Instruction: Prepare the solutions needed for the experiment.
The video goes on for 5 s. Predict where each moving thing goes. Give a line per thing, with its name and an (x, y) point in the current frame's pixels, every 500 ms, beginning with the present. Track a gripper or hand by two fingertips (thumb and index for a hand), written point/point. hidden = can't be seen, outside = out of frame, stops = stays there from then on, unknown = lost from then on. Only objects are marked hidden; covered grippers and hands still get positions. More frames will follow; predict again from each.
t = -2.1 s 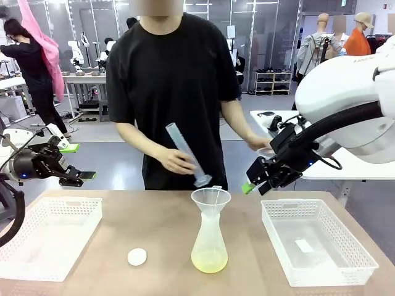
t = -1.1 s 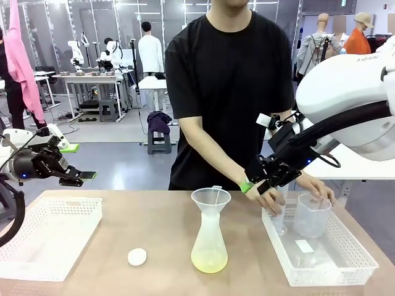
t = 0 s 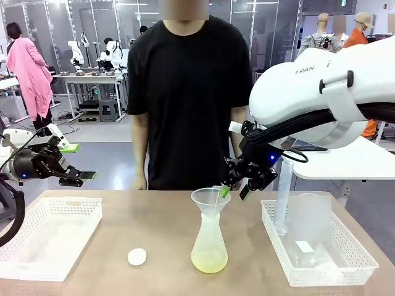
clear plastic funnel: (211, 204) (211, 204) (211, 204) (211, 204) (210, 204) (210, 204) (209, 203) (208, 199) (210, 195) (215, 185) (225, 182)
hand on the left: (144, 191)/(139, 197) (139, 191)/(134, 198) (137, 190)/(132, 197) (141, 189)/(136, 197) (144, 190)/(140, 197) (145, 191)/(141, 197) (145, 191)/(141, 197) (146, 191)/(142, 197) (149, 190)/(144, 197) (152, 190)/(148, 197) (153, 190)/(149, 197)
hand on the right: (233, 184)/(237, 191) (226, 180)/(230, 188) (223, 178)/(226, 187) (228, 177)/(231, 186) (232, 179)/(235, 188) (233, 179)/(236, 188) (233, 179)/(236, 188) (233, 179)/(236, 188) (235, 181)/(238, 189) (234, 186)/(239, 190) (234, 187)/(239, 191)
robot's right gripper: (241, 198)/(222, 194) (237, 201)/(218, 197) (233, 205)/(214, 200) (226, 205)/(216, 203) (223, 205)/(219, 204) (221, 205)/(220, 205) (221, 205)/(220, 205) (219, 201)/(218, 201) (220, 196)/(220, 196) (227, 187)/(226, 187) (231, 177)/(230, 177)

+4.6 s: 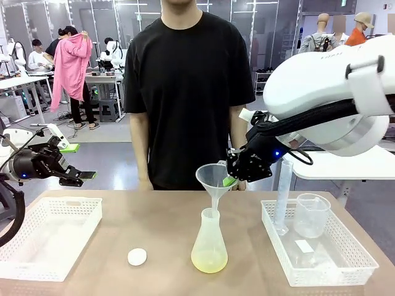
clear plastic funnel: (216, 183) (228, 182) (239, 180) (271, 192) (292, 200) (304, 204) (307, 216) (309, 231) (314, 247) stops
conical flask with yellow liquid: (209, 243) (209, 243) (209, 243) (209, 243) (209, 243) (207, 238) (200, 217) (194, 192) (194, 176) (197, 189) (179, 192)
white screw cap: (137, 257) (137, 257) (137, 257) (137, 257) (137, 257) (137, 257) (137, 257) (137, 257) (137, 257) (175, 177) (178, 163)
hand on the left: (152, 190)/(148, 197) (153, 190)/(149, 197) (154, 189)/(150, 197) (154, 189)/(150, 197) (152, 189)/(148, 195) (152, 187)/(147, 192) (152, 185)/(147, 189) (151, 200)/(145, 208) (146, 242)/(139, 259) (177, 166)/(174, 185) (172, 162)/(180, 162)
hand on the right: (234, 187)/(239, 191) (234, 187)/(239, 191) (234, 186)/(238, 191) (233, 188)/(238, 191) (212, 197)/(226, 210) (202, 207)/(217, 226) (199, 187)/(201, 206) (198, 163)/(192, 180) (199, 149)/(195, 162) (200, 162)/(196, 177) (184, 162)/(177, 176)
robot's right gripper: (227, 185)/(226, 185) (233, 176)/(232, 175) (243, 176)/(242, 175) (279, 193)/(279, 193) (305, 201)/(305, 201) (315, 203)/(314, 202) (319, 214)/(318, 214) (320, 227)/(316, 226) (323, 228)/(312, 223) stops

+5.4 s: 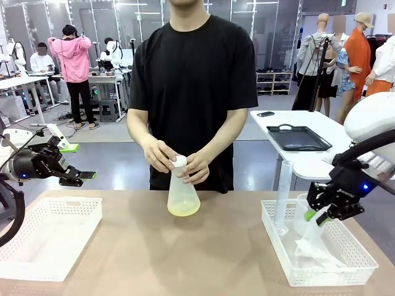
conical flask with yellow liquid: (183, 189) (186, 189) (185, 190) (184, 205) (182, 232) (182, 237) stops
white screw cap: (179, 161) (184, 162) (184, 163) (183, 177) (181, 204) (181, 210) stops
hand on the left: (173, 158)/(177, 160) (171, 152)/(180, 153) (176, 161)/(183, 162) (176, 175)/(184, 177) (175, 201)/(186, 204) (162, 202)/(175, 196) (144, 192)/(140, 198) (147, 189)/(141, 197) (184, 185)/(182, 193) (246, 196)/(253, 206) (296, 239)/(307, 254)
hand on the right: (186, 159)/(177, 176) (190, 159)/(182, 177) (190, 160)/(187, 178) (201, 166)/(206, 185) (229, 176)/(232, 185) (231, 180)/(232, 188) (223, 181)/(224, 188) (225, 177)/(227, 184) (232, 170)/(232, 177) (249, 168)/(247, 174) (265, 177)/(265, 184)
robot's left gripper: (79, 149)/(95, 174) (79, 149)/(95, 174) (79, 149)/(95, 174) (79, 149)/(95, 174) (79, 149)/(95, 174) (79, 149)/(95, 174) (79, 149)/(95, 174) (87, 150)/(102, 174) (120, 153)/(133, 167) (125, 176)/(137, 170) (129, 178)/(139, 167)
robot's right gripper: (317, 223)/(306, 218) (305, 215)/(300, 207) (306, 198)/(306, 186) (305, 191)/(307, 172) (304, 193)/(308, 163) stops

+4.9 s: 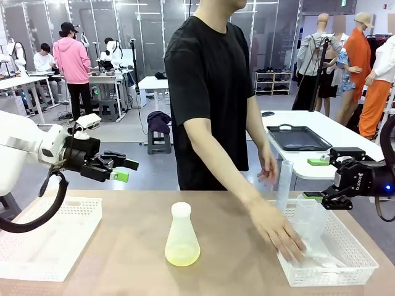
clear graduated cylinder: (283, 198) (282, 197) (276, 158) (269, 125) (275, 113) (284, 118) stops
clear plastic beaker: (312, 216) (310, 215) (301, 173) (288, 135) (291, 121) (299, 128) stops
clear plastic funnel: (314, 248) (312, 247) (302, 191) (292, 148) (293, 132) (301, 137) stops
white perforated basket: (317, 242) (315, 241) (302, 187) (291, 144) (290, 130) (298, 133) stops
hand on the left: (294, 234)/(305, 249) (302, 258)/(314, 271) (290, 190)/(296, 197) (286, 147)/(291, 150) (287, 131)/(291, 134) (293, 132)/(297, 136) (293, 132)/(297, 137) (294, 132)/(298, 137) (296, 132)/(301, 137) (302, 132)/(307, 137) (307, 133)/(313, 138)
hand on the right: (262, 173)/(259, 179) (275, 197)/(289, 203) (271, 158)/(288, 167) (263, 128)/(276, 130) (266, 116)/(279, 117) (273, 122)/(286, 123) (273, 122)/(286, 123) (274, 122)/(287, 123) (275, 122)/(288, 123) (277, 121)/(290, 122) (279, 121)/(291, 122)
robot's left gripper: (129, 177)/(139, 166) (129, 179)/(139, 169) (142, 181)/(152, 162) (156, 196)/(169, 173) (157, 198)/(170, 175) (166, 209)/(182, 187) (169, 218)/(187, 199) (171, 225)/(191, 208) (173, 232)/(195, 214) (175, 237)/(199, 220) (177, 236)/(202, 221)

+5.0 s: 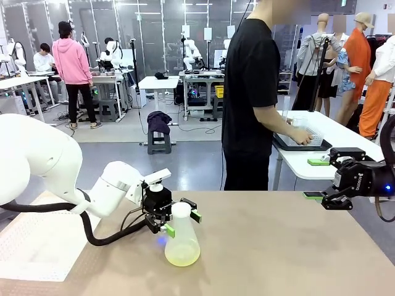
conical flask with yellow liquid: (182, 237) (182, 238) (182, 238) (182, 237) (182, 236) (181, 231) (180, 210) (149, 179) (107, 171) (65, 178) (44, 196)
white screw cap: (181, 210) (179, 210) (179, 210) (180, 210) (180, 209) (181, 203) (183, 180) (151, 150) (106, 142) (60, 151) (35, 169)
robot's left gripper: (177, 236)/(202, 221) (184, 238)/(200, 229) (193, 233)/(195, 232) (192, 233)/(197, 230) (191, 231)/(198, 228) (192, 224)/(198, 220) (194, 198)/(200, 195) (167, 164)/(172, 162) (119, 155)/(124, 152) (70, 165)/(74, 162) (52, 180)/(56, 176)

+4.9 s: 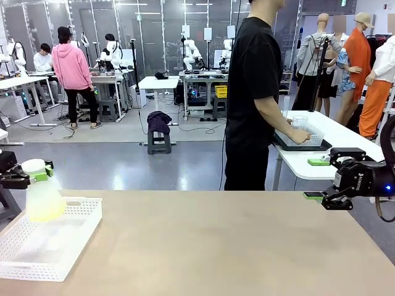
conical flask with yellow liquid: (43, 194) (51, 204) (54, 209) (57, 214) (60, 220) stops
white screw cap: (33, 166) (41, 178) (46, 183) (50, 188) (54, 194) (53, 195) stops
robot's left gripper: (51, 178)/(56, 174) (58, 188)/(62, 184) (64, 194)/(68, 190) (68, 203)/(72, 199) (68, 206)/(73, 202) (59, 215)/(74, 203) (53, 219)/(72, 204) (52, 220)/(72, 203) (51, 220)/(72, 203) (28, 219)/(47, 203) (16, 212)/(33, 199)

